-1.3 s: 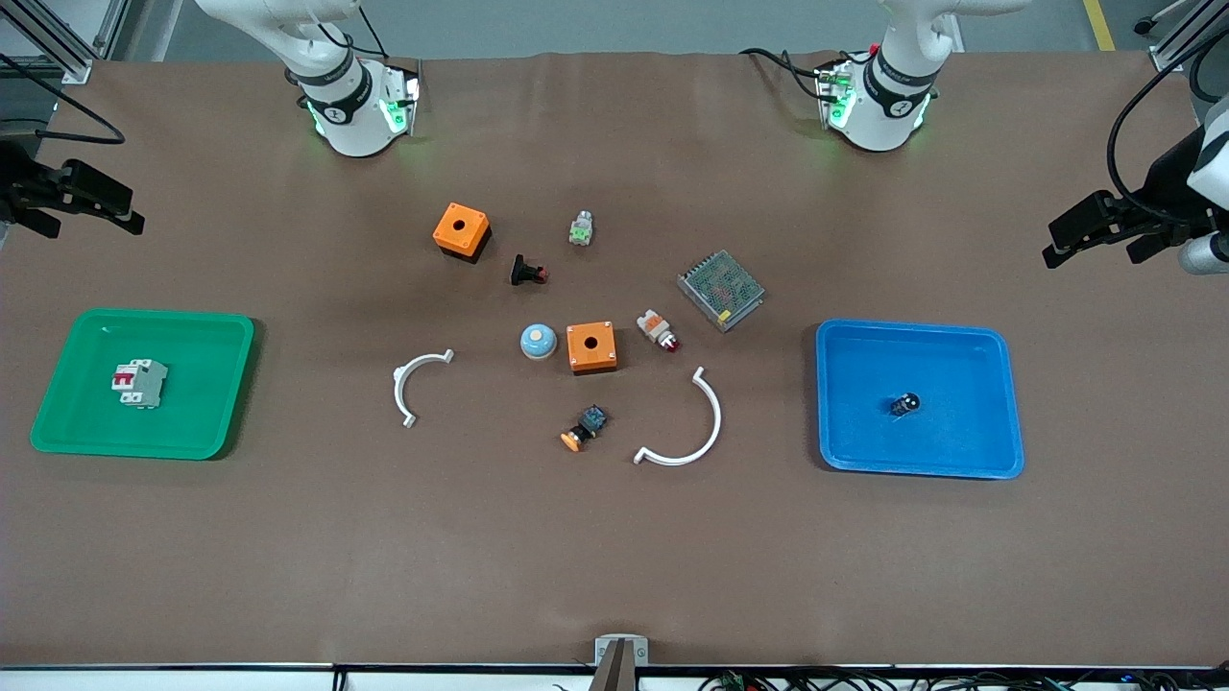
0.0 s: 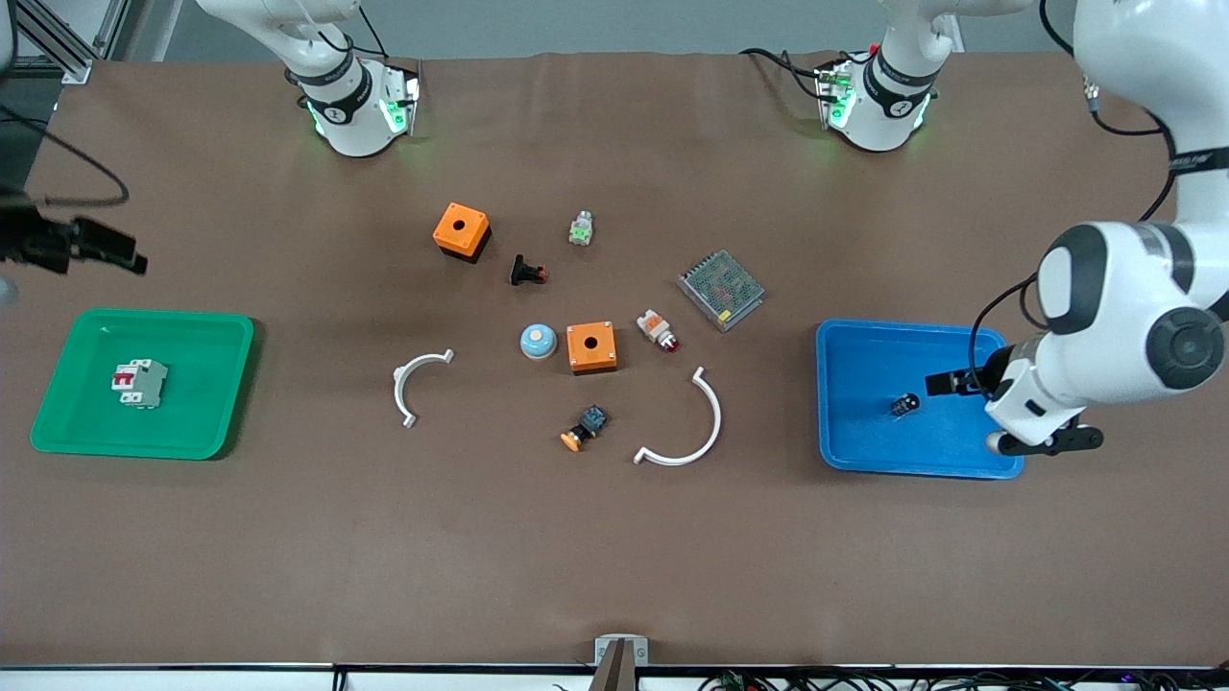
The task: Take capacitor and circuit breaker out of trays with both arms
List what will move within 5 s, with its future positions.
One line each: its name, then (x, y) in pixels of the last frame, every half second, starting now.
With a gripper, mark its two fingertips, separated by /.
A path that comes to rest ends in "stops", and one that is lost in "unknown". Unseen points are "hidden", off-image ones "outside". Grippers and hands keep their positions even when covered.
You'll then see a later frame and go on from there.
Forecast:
white and red circuit breaker: (138, 382) (138, 382) (138, 382) (138, 382) (138, 382) (133, 385) (202, 386) (313, 387) (406, 394) (475, 400) (474, 407)
small black capacitor: (904, 403) (904, 403) (904, 403) (904, 403) (904, 403) (903, 405) (822, 400) (725, 392) (686, 400) (657, 405) hidden
robot's left gripper: (930, 390)/(988, 385) (896, 408)/(949, 404) (885, 405)/(936, 401) (882, 401)/(925, 397) (890, 404)/(914, 402) (893, 409)/(912, 407) (853, 414)/(873, 411) (728, 395)/(747, 390) (675, 399)/(692, 391) (667, 404)/(684, 396) (665, 407)/(687, 397)
robot's right gripper: (72, 272)/(143, 273) (40, 359)/(106, 363) (62, 375)/(119, 372) (93, 385)/(145, 379) (117, 386)/(164, 379) (129, 390)/(150, 386) (118, 391)/(141, 387) (313, 391)/(337, 392) (453, 387)/(474, 391) (467, 395)/(487, 401) (467, 404)/(487, 409)

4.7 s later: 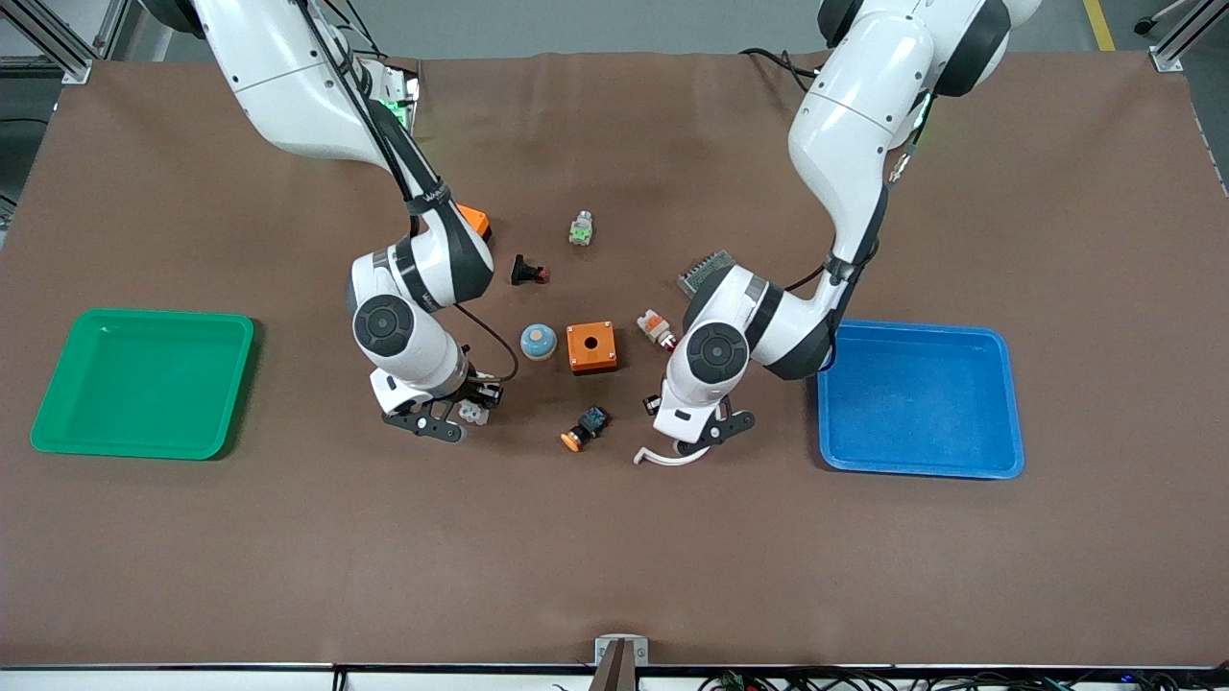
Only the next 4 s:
robot's left gripper: (667, 404)/(684, 397) (659, 415)/(693, 400) (708, 401)/(763, 381) (869, 332)/(936, 324) (976, 263)/(1045, 257) (994, 239)/(1067, 235) (1017, 253)/(1093, 250) (1037, 277)/(1116, 272) (1036, 277)/(1115, 272)
robot's right gripper: (467, 397)/(487, 403) (464, 408)/(485, 412) (434, 415)/(481, 427) (337, 401)/(397, 404) (196, 340)/(262, 341) (124, 281)/(193, 286) (107, 282)/(175, 285) (80, 283)/(152, 286) (69, 263)/(142, 266)

